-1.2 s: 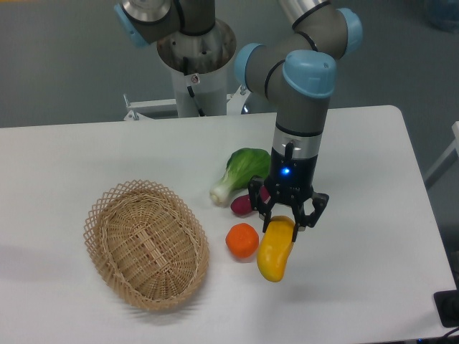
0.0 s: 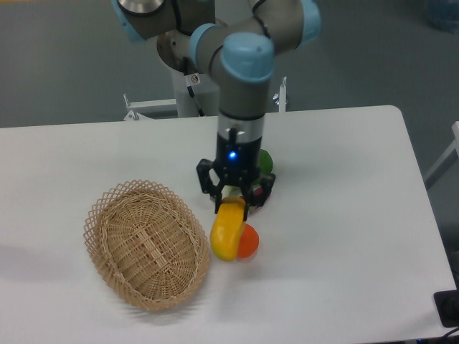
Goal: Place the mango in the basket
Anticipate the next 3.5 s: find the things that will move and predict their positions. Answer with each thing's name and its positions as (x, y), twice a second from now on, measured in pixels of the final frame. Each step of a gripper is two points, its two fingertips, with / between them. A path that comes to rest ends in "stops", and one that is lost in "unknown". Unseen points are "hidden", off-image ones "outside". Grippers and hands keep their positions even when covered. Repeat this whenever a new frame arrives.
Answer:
yellow mango: (227, 229) (189, 241) (157, 250) (145, 252) (146, 252) stops
gripper: (240, 217)/(221, 212) (208, 231)/(188, 227) (168, 238)/(150, 234) (161, 239)/(143, 234) (168, 241)/(136, 231) (188, 243)/(149, 234) (245, 235)/(203, 227) (308, 196)/(269, 179)

